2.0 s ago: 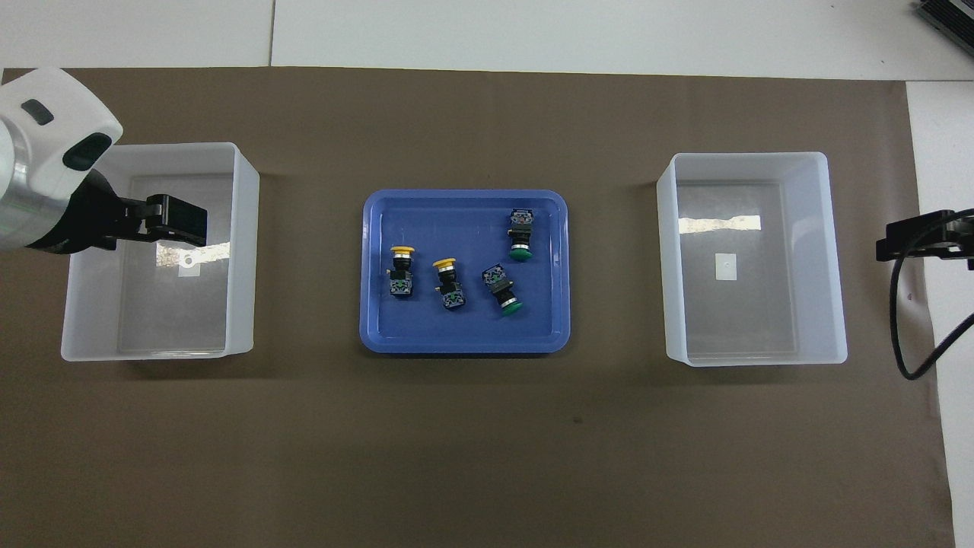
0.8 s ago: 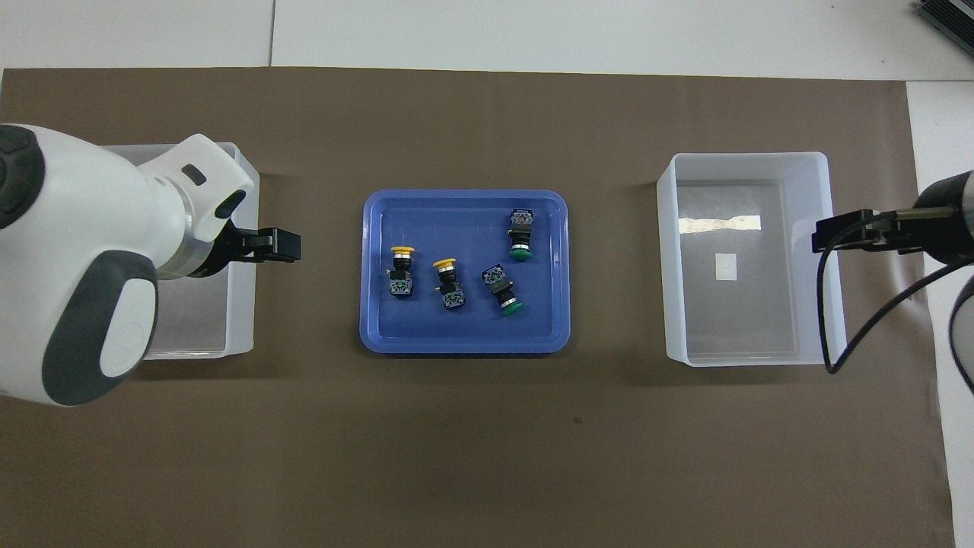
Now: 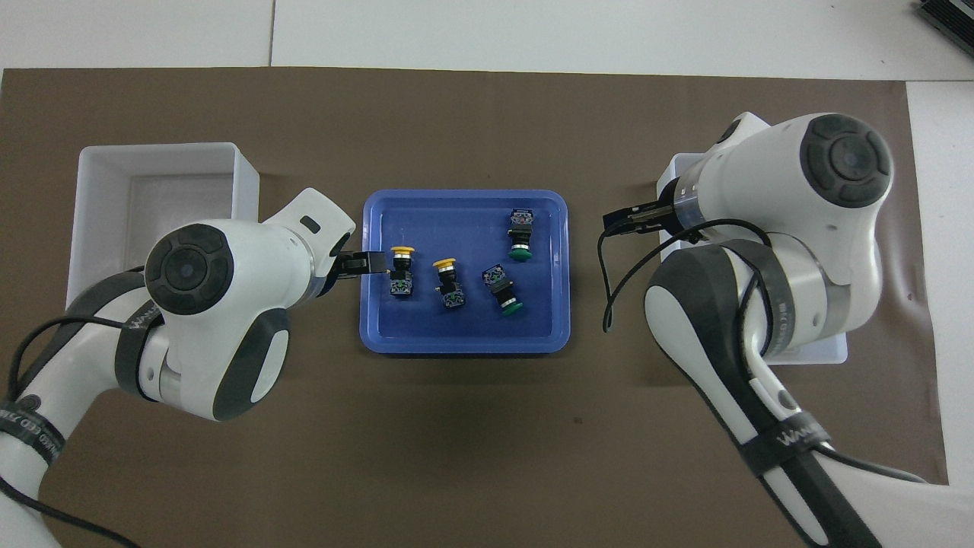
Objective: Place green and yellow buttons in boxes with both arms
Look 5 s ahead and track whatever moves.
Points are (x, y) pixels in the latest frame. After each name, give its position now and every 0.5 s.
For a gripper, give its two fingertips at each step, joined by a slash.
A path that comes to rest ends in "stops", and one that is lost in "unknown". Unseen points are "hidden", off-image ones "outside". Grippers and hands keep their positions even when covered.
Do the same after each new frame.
yellow button: (400, 271) (400, 271) hidden (402, 263) (312, 212) (231, 182) (197, 202) (211, 227) (218, 233) stops
green button: (521, 233) (521, 233) (521, 233) (519, 229) (574, 205) (646, 187) (726, 195) (730, 223) (724, 231) (724, 231) hidden
robot's left gripper: (394, 265)/(338, 272) (424, 277)/(371, 282) (428, 284)/(387, 287) (414, 277)/(391, 280) (328, 214)/(303, 221) (215, 205)/(190, 208) (215, 238)/(191, 240) (221, 232)/(174, 235) (244, 196)/(184, 206) (392, 216)/(339, 241) (459, 253)/(416, 284)
robot's right gripper: (641, 214)/(583, 225) (569, 216)/(516, 223) (548, 228)/(501, 235) (537, 236)/(511, 240) (551, 217)/(532, 219) (697, 192)/(677, 198) (762, 210)/(746, 220) (751, 225)/(730, 242) (766, 208)/(724, 242) (698, 206)/(647, 231) (597, 237)/(547, 255)

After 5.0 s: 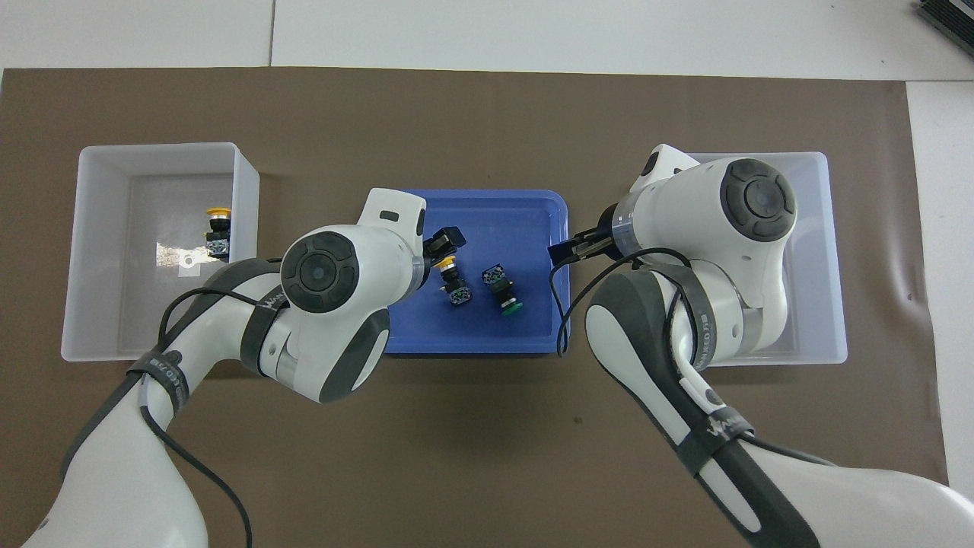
yellow button: (452, 280) (452, 280) (446, 273) (411, 238) (321, 210) (207, 206) (159, 235) (167, 237) stops
green button: (502, 289) (502, 289) (502, 289) (502, 289) (501, 287) (500, 281) (646, 241) (721, 258) (724, 281) (718, 285) (717, 286)
robot's left gripper: (457, 252)/(413, 282) (464, 257)/(429, 283) (454, 265)/(440, 276) (405, 214)/(391, 227) (276, 176)/(259, 188) (179, 191)/(159, 196) (159, 224)/(139, 227) (175, 232)/(148, 236) (153, 211)/(92, 218) (202, 222)/(129, 229) (161, 272)/(72, 278)
robot's right gripper: (600, 236)/(549, 254) (590, 244)/(540, 262) (560, 250)/(510, 268) (529, 260)/(482, 276) (514, 268)/(483, 279) (512, 253)/(489, 258) (660, 209)/(637, 214) (729, 233)/(709, 243) (725, 262)/(708, 276) (749, 241)/(708, 269) (794, 198)/(735, 213)

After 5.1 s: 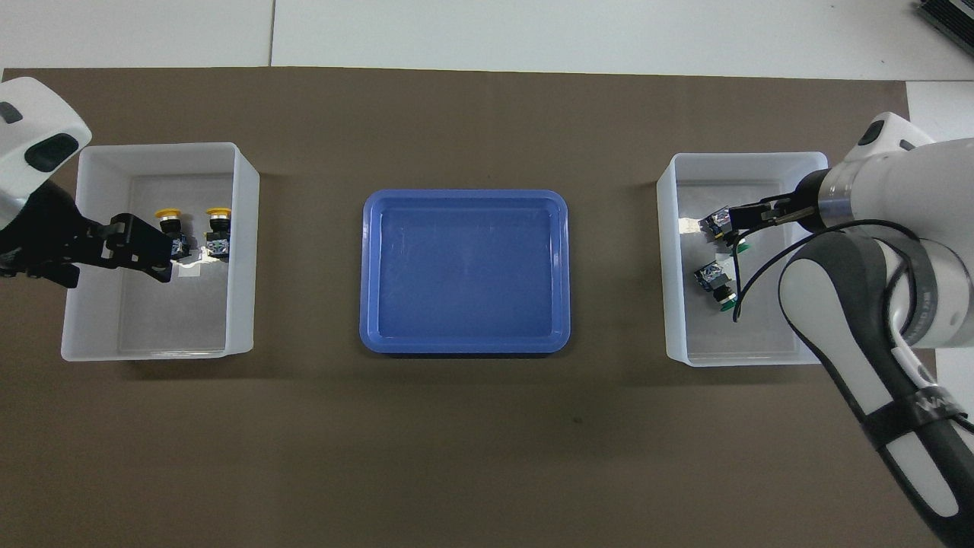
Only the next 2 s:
robot's left gripper: (155, 287)/(63, 292) (179, 303)/(93, 306) (139, 283)/(53, 288) (193, 253)/(114, 253) (183, 247)/(103, 247)
robot's right gripper: (803, 196)/(741, 206) (875, 213)/(801, 211) (940, 256)/(857, 249) stops

